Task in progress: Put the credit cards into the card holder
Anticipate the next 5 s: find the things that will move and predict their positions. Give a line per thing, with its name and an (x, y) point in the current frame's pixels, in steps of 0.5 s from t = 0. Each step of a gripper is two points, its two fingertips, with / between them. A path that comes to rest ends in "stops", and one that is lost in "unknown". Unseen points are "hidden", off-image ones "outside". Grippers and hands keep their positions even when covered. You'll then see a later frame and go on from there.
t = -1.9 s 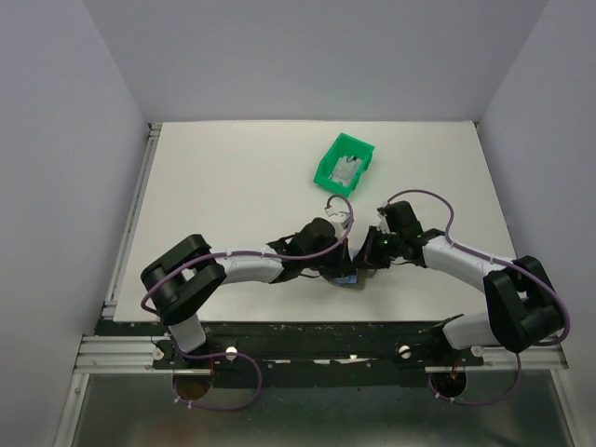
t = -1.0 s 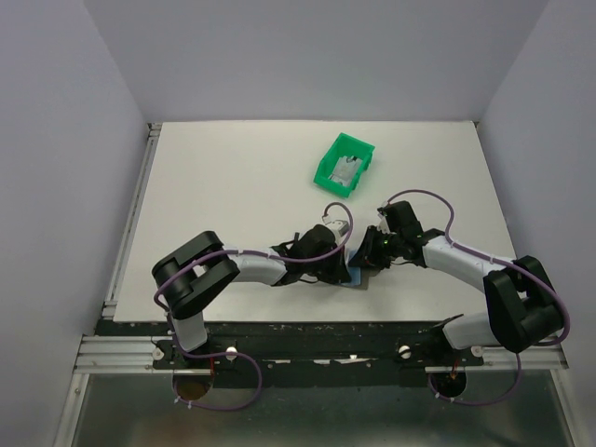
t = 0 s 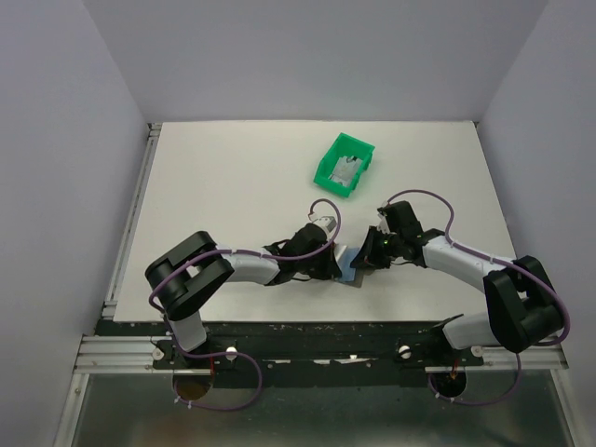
grey card holder with blue sleeves: (348, 267) (343, 262) (342, 258) (359, 252) (361, 265) (359, 268) stops
robot's left gripper: (340, 272)/(340, 272) (331, 267)/(331, 267) (318, 261)/(318, 261) (326, 241)/(326, 241) (356, 244)/(356, 244) (360, 262)/(360, 262) (352, 272)/(352, 272) (348, 277)/(348, 277) stops
robot's right gripper: (352, 265)/(352, 265) (352, 264)/(352, 264) (354, 258)/(354, 258) (371, 252)/(371, 252) (372, 262)/(372, 262) (368, 264)/(368, 264) (367, 266)/(367, 266) (369, 268)/(370, 268) (376, 263)/(386, 264) (364, 253)/(364, 253) (369, 267)/(369, 267)

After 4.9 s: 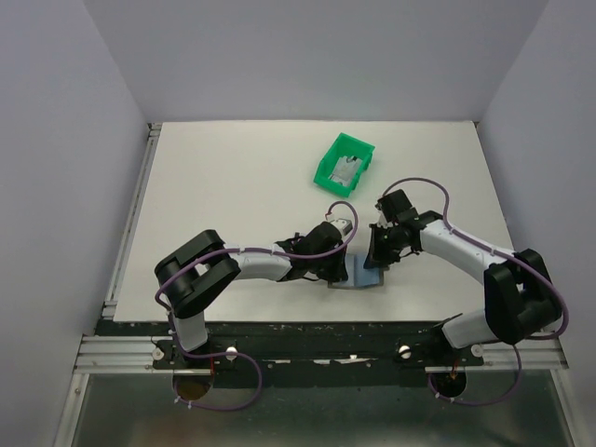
robot's left gripper: (347, 277)/(347, 277) (347, 277)/(347, 277) (342, 274)/(342, 274) (333, 275)/(333, 275) (322, 274)/(322, 274) (344, 245)/(344, 245) (339, 265)/(339, 265) (332, 273)/(332, 273) stops
robot's right gripper: (365, 266)/(365, 266) (372, 270)/(372, 270) (370, 270)/(370, 270) (364, 268)/(364, 268) (358, 264)/(358, 264) (363, 257)/(363, 257) (359, 261)/(359, 261) (361, 266)/(361, 266) (365, 264)/(365, 264) (369, 252)/(381, 254) (355, 259)/(355, 259)

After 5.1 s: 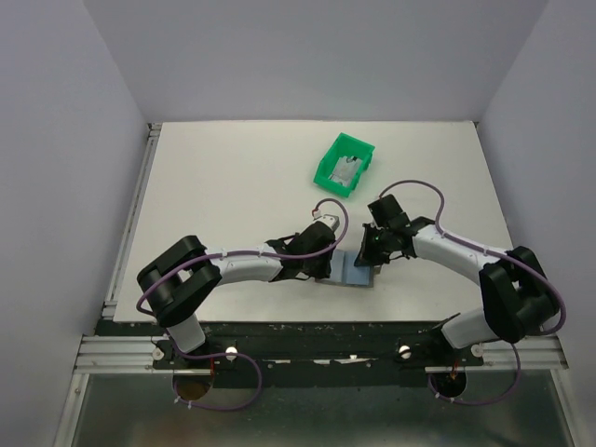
robot's left gripper: (330, 270)/(330, 270) (329, 272)/(329, 272) (329, 271)/(329, 271) (327, 253)/(327, 253) (280, 200)/(303, 201) (251, 199)/(273, 197) (254, 242)/(271, 238) (253, 246)/(271, 243) (253, 252)/(270, 248) stops
robot's right gripper: (356, 263)/(356, 263) (359, 269)/(359, 269) (362, 269)/(362, 269) (363, 253)/(363, 253) (363, 246)/(363, 246) (344, 226)/(344, 226) (305, 221)/(305, 221) (302, 236)/(302, 236) (301, 251)/(301, 251) (299, 235)/(302, 235) (302, 238)/(306, 237)

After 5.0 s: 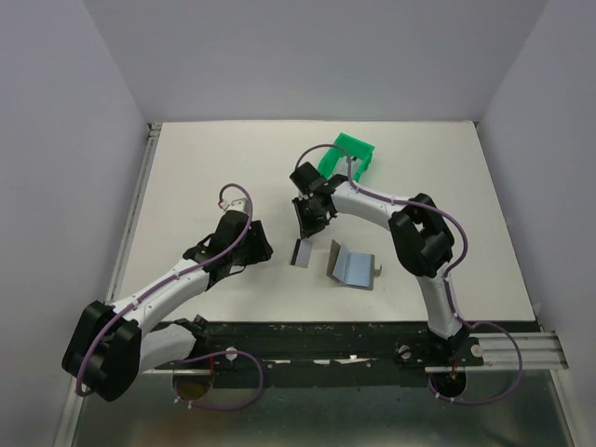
grey credit card with black stripe: (302, 252) (292, 266) (287, 277) (290, 299) (286, 314) (285, 316) (285, 318) (285, 320) (292, 322) (294, 324) (325, 282)
robot's left gripper: (254, 252)/(271, 249) (258, 252)/(275, 249) (281, 262)/(284, 262) (287, 284)/(289, 283) (284, 297)/(286, 297) (278, 301)/(280, 300) (276, 299)/(278, 299) (278, 306)/(280, 305) (282, 315)/(283, 315) (282, 325)/(283, 324) (274, 309)/(280, 308)
robot's right gripper: (302, 238)/(306, 237) (300, 256)/(303, 255) (294, 266)/(298, 265) (296, 285)/(300, 284) (294, 300)/(298, 299) (301, 317)/(313, 316) (288, 329)/(299, 331) (278, 326)/(290, 329) (285, 324)/(296, 328) (294, 323)/(298, 324) (318, 289)/(318, 289)

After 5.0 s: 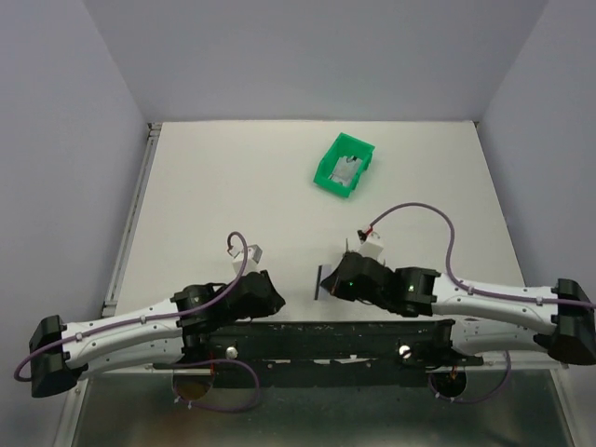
grey card holder with blue sleeves: (361, 264) (363, 265) (363, 266) (359, 267) (358, 267) (356, 267) (355, 268) (350, 269) (343, 268) stops
grey credit card with black stripe: (325, 282) (399, 254) (392, 249) (381, 250) (379, 253) (382, 256) (375, 261) (363, 258) (351, 257) (345, 257) (341, 256)
robot's left gripper: (276, 302)/(283, 301) (329, 241)/(334, 242) (361, 247)/(364, 249) (345, 267)/(347, 268) (342, 271)/(343, 271) (341, 274)/(341, 274) (341, 274)/(341, 274) (342, 275)/(343, 275) (338, 280)/(338, 280) (340, 273)/(340, 273) (335, 266)/(335, 266)
robot's right gripper: (324, 281)/(324, 281) (401, 254)/(401, 254) (394, 246)/(394, 246) (379, 248)/(379, 248) (378, 253)/(378, 253) (381, 257)/(381, 257) (372, 260)/(372, 260) (362, 258)/(362, 258) (351, 257)/(351, 257) (343, 254)/(343, 254) (337, 257)/(337, 257)

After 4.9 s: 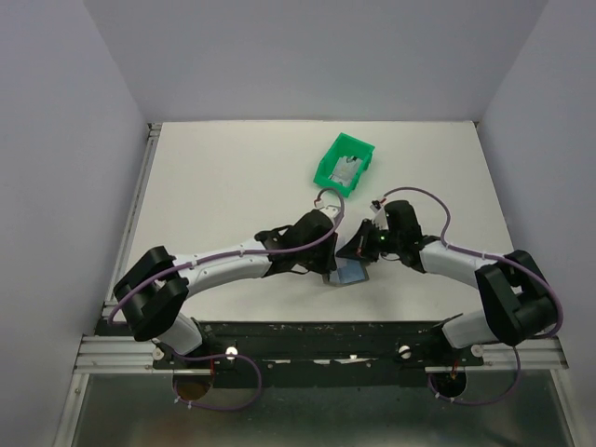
grey credit card with black stripe: (342, 255) (340, 258) (343, 258) (356, 254) (366, 259) (364, 257) (361, 259) (366, 261) (363, 261) (355, 260) (350, 260)
robot's left gripper: (336, 267)/(336, 267) (333, 269)/(333, 269) (326, 279)/(326, 279) (329, 278)/(329, 278) stops
robot's right gripper: (338, 254)/(338, 254) (335, 259)/(335, 259) (340, 258)/(340, 258) (355, 254)/(355, 254) (366, 258)/(366, 258) (363, 256)/(363, 256) (357, 259)/(357, 259) (367, 260)/(367, 260) (362, 260)/(362, 260) (353, 260)/(353, 260) (347, 260)/(347, 260)

